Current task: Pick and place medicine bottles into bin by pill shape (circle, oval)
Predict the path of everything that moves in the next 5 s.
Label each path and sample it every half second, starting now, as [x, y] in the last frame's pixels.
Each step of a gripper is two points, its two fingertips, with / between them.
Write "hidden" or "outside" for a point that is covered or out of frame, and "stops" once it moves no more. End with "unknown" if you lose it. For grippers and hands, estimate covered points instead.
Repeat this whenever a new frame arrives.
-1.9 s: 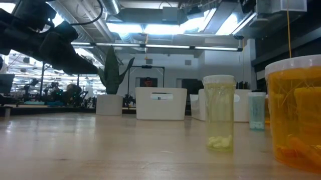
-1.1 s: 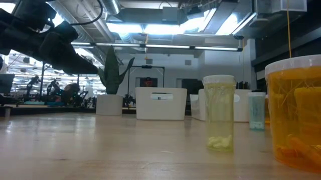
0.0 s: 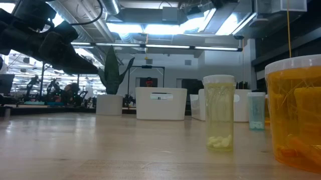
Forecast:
yellow pill bottle: [220, 113] [220, 113] [220, 113] [220, 113] [220, 113] [220, 113] [213, 112] [194, 99] [174, 70] [157, 55] [155, 94]
robot's right gripper: outside outside/[226, 17] [237, 8]/[204, 27] [226, 28]/[191, 49] [236, 43]/[196, 59] [240, 84]/[200, 90] [228, 97]/[199, 99] [185, 74]/[176, 77] [164, 28]/[162, 29] [156, 53]/[157, 54] [156, 87]/[158, 87]

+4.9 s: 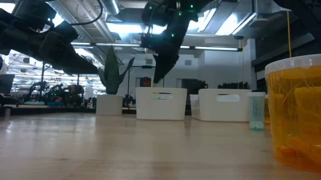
yellow pill bottle: [154, 93] [155, 100] [155, 100] hidden hidden hidden hidden hidden hidden hidden hidden
robot's right gripper: [155, 83]/[157, 83] [154, 93]/[155, 93] [155, 93]/[155, 93] [154, 93]/[155, 93] [155, 74]/[157, 75] [187, 37]/[186, 42] [246, 36]/[237, 43] [278, 71]/[268, 76] [271, 73]/[262, 78] [261, 65]/[248, 75] [267, 85]/[253, 91]

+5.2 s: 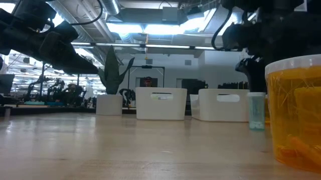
blue pill bottle: [257, 111] [257, 111] [257, 111] [245, 100] [215, 74] [190, 75] [165, 83] [163, 99] hidden hidden hidden
robot's right gripper: [271, 98]/[255, 102] [264, 111]/[248, 113] [257, 106]/[245, 108] [260, 107]/[252, 108] [227, 77]/[222, 80] [159, 15]/[159, 21] [159, 73]/[161, 75] [166, 95]/[167, 96] [167, 100]/[168, 101] stops

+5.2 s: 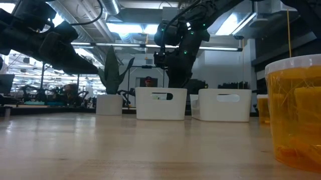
robot's right gripper: [168, 100]/[170, 101] [169, 101]/[171, 102] [168, 100]/[172, 102] [165, 83]/[168, 86] [195, 62]/[196, 66] [227, 53]/[223, 55] [295, 52]/[292, 53] outside/[320, 66] [300, 65]/[300, 68] [282, 65]/[284, 68] [286, 83]/[291, 87]

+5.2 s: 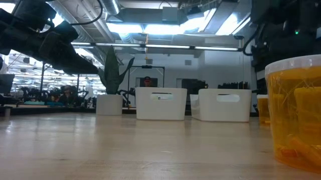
orange pill bottle: [266, 109] [266, 109] [266, 109] [266, 109] [258, 96] [236, 64] hidden hidden hidden hidden hidden
robot's right gripper: [285, 97]/[289, 101] [262, 99]/[266, 102] [263, 101]/[267, 103] [263, 106]/[266, 107] [265, 106]/[268, 108] [230, 57]/[231, 64] [212, 67]/[216, 69] [206, 96]/[211, 97] [204, 100]/[210, 100] [204, 98]/[210, 99] [207, 78]/[213, 80]

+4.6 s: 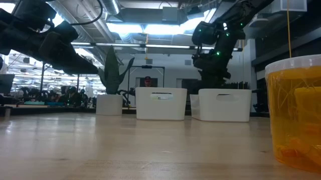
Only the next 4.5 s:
robot's right gripper: [201, 95]/[208, 96] [212, 75]/[217, 76] [241, 57]/[237, 63] [248, 54]/[241, 59] [248, 54]/[244, 59] [253, 47]/[246, 56] [286, 9]/[258, 34] [286, 4]/[257, 31] [289, 4]/[255, 30] outside/[246, 31]

